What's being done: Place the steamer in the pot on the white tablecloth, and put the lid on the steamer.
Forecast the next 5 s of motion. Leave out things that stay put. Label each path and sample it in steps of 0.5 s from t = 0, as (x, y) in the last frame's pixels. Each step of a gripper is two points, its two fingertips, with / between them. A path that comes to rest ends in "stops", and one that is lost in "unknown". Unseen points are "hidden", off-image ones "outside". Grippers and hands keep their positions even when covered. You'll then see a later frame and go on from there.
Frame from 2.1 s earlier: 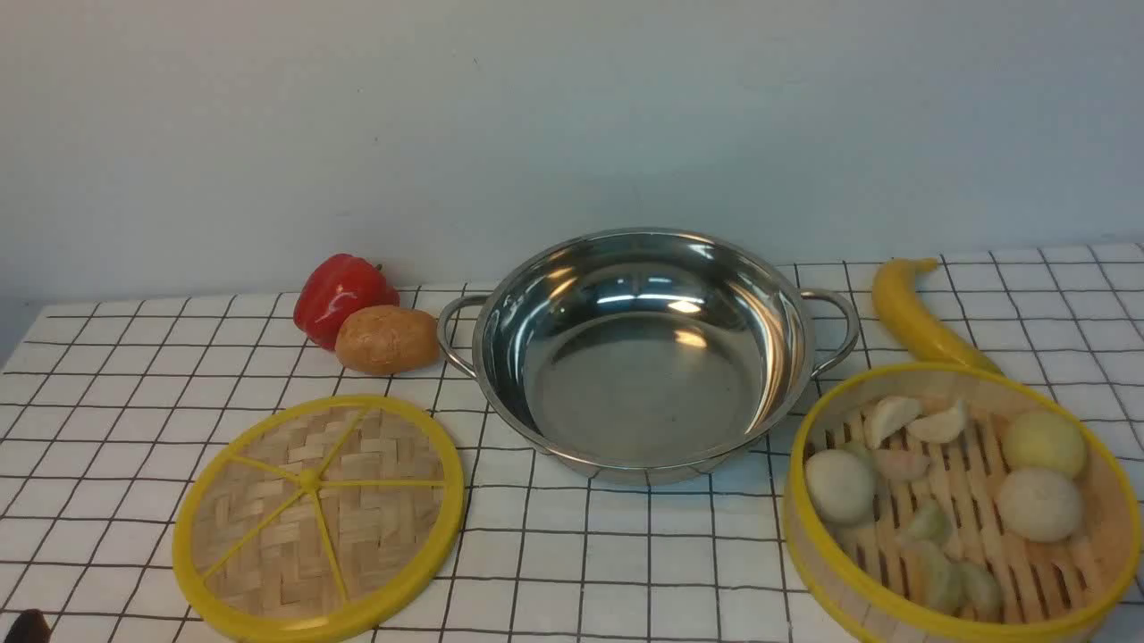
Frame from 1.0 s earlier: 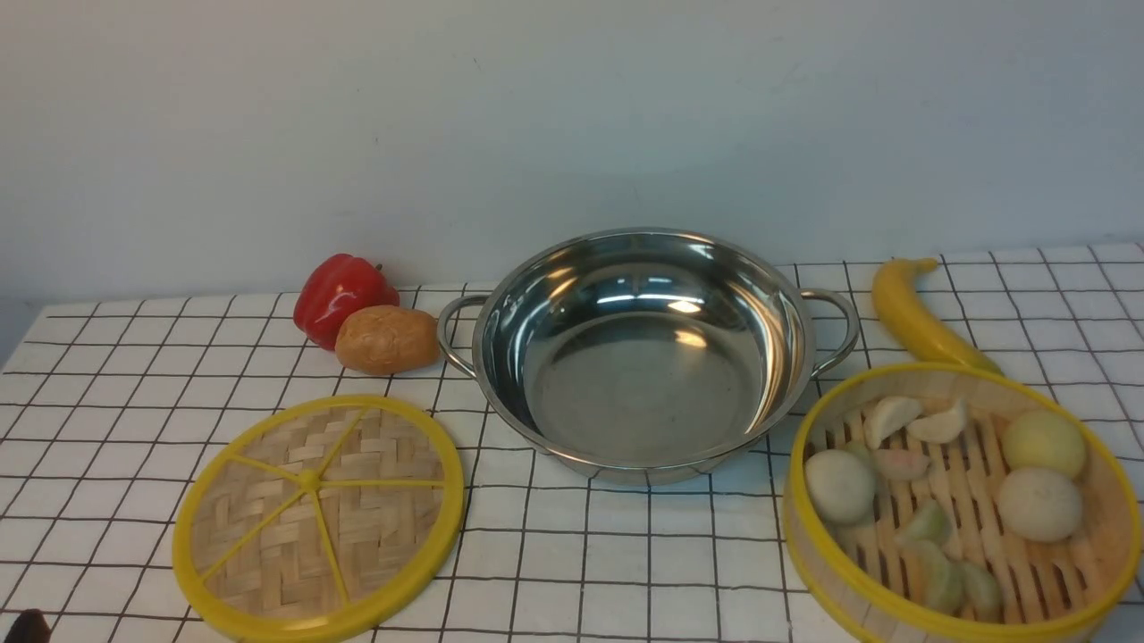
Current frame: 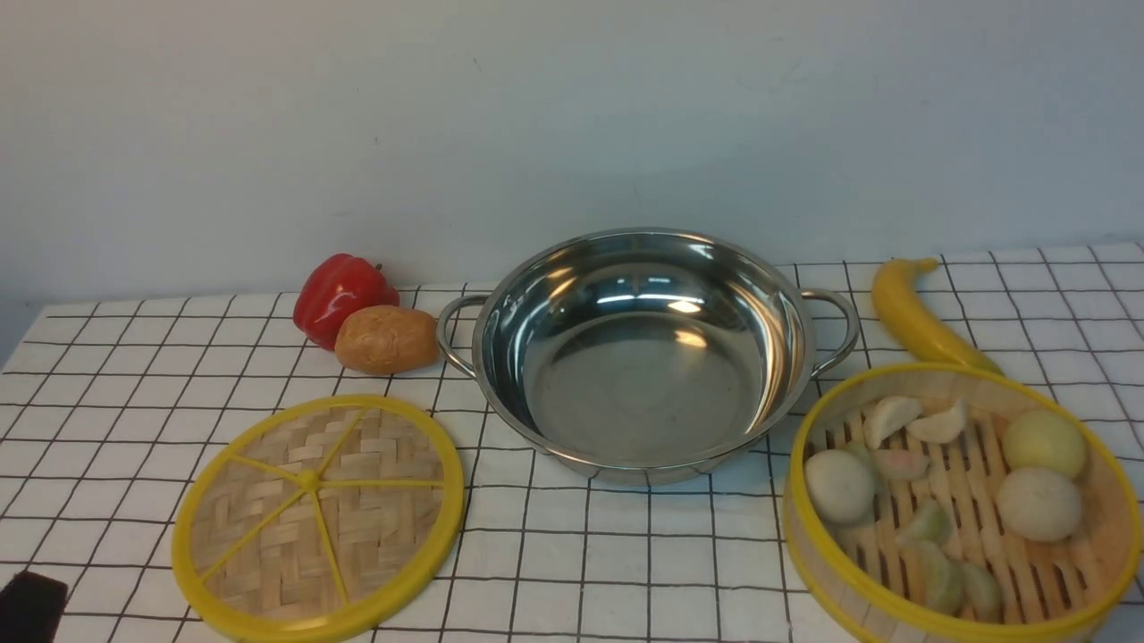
bamboo steamer with food: (963, 507) (963, 507) (963, 507) (963, 507) (963, 507) (963, 507) (969, 523) (983, 568) (963, 555) (794, 394) (680, 338)
robot's left gripper: (26, 616)/(39, 593) outside outside/(2, 444) (198, 518)/(239, 521) (204, 500)/(244, 502) stops
robot's right gripper: outside outside outside outside outside (1128, 505)/outside (1129, 529)/outside outside outside (869, 283)/(883, 282) (748, 243)/(760, 243)

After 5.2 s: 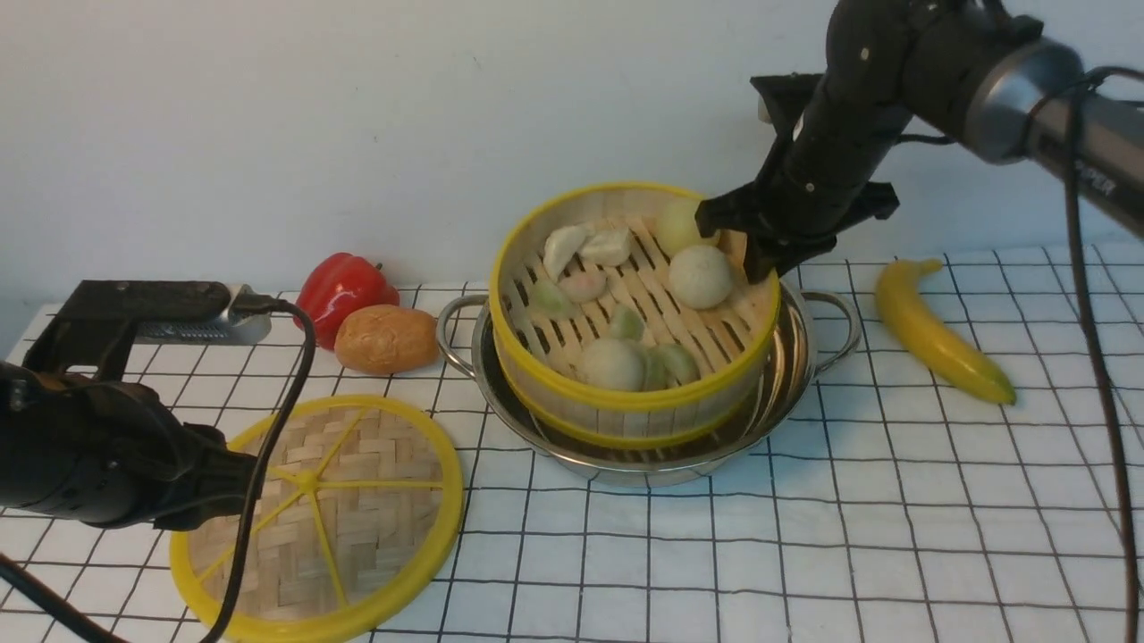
bamboo steamer with food: (635, 316) (643, 348) stops
yellow-rimmed woven lid: (318, 518) (318, 518) (318, 518) (318, 518) (318, 518) (318, 518) (318, 518) (313, 518) (294, 384) (497, 309) (622, 308)
robot's left gripper: (204, 491)/(244, 494) (204, 491)/(244, 494) (204, 491)/(244, 494) (208, 461)/(247, 463) (243, 446)/(280, 447) (275, 479)/(309, 476) (286, 462)/(319, 458) (297, 486)/(325, 482) (271, 359)/(289, 359) (494, 238)/(511, 243) (640, 251)/(657, 259)
robot's right gripper: (753, 274)/(765, 273) (756, 320)/(767, 319) (755, 321)/(769, 320) (724, 298)/(778, 296) outside outside outside outside outside outside outside

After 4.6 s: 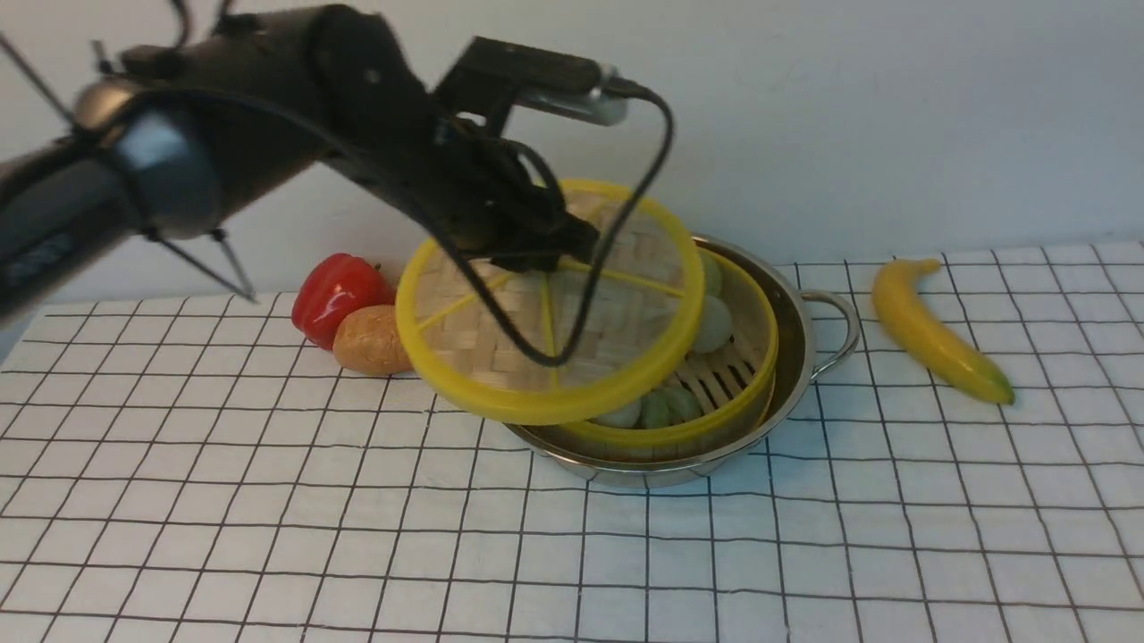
yellow-rimmed woven lid: (549, 302) (640, 309) (640, 321) stops
robot's left gripper: (541, 251)/(558, 256) (642, 261)/(658, 268) (647, 272)/(663, 280) (639, 288)/(655, 295) (639, 292)/(655, 299) (605, 246)/(672, 275) outside outside outside (152, 523)/(155, 525) (98, 502)/(103, 504)

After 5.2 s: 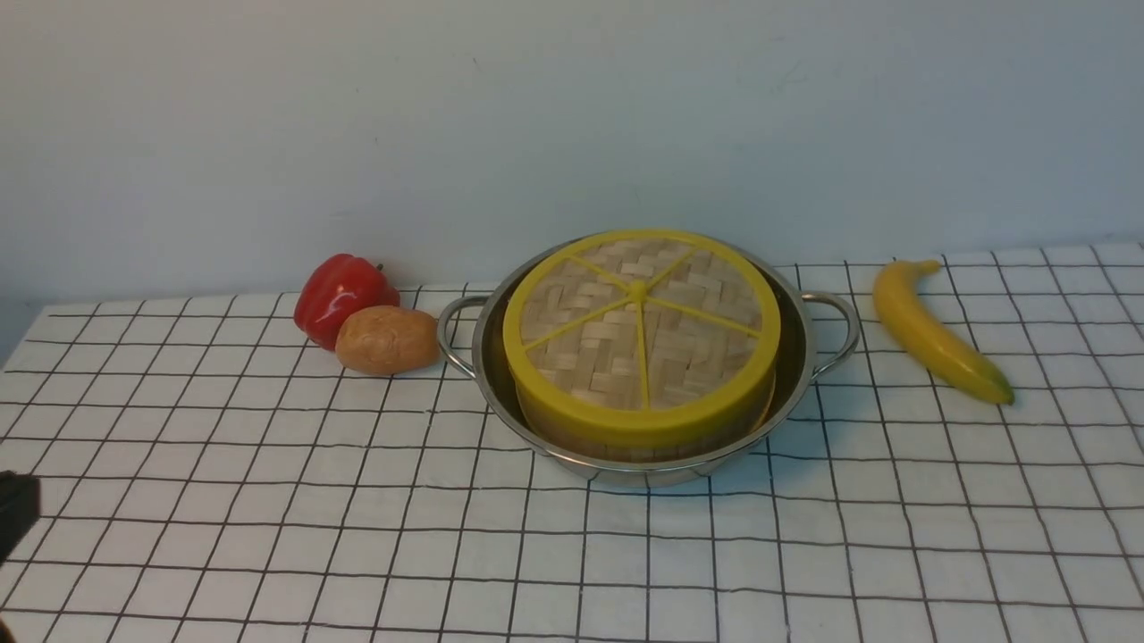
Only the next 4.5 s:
robot's left gripper: (4, 496)/(12, 498) outside outside outside outside stops

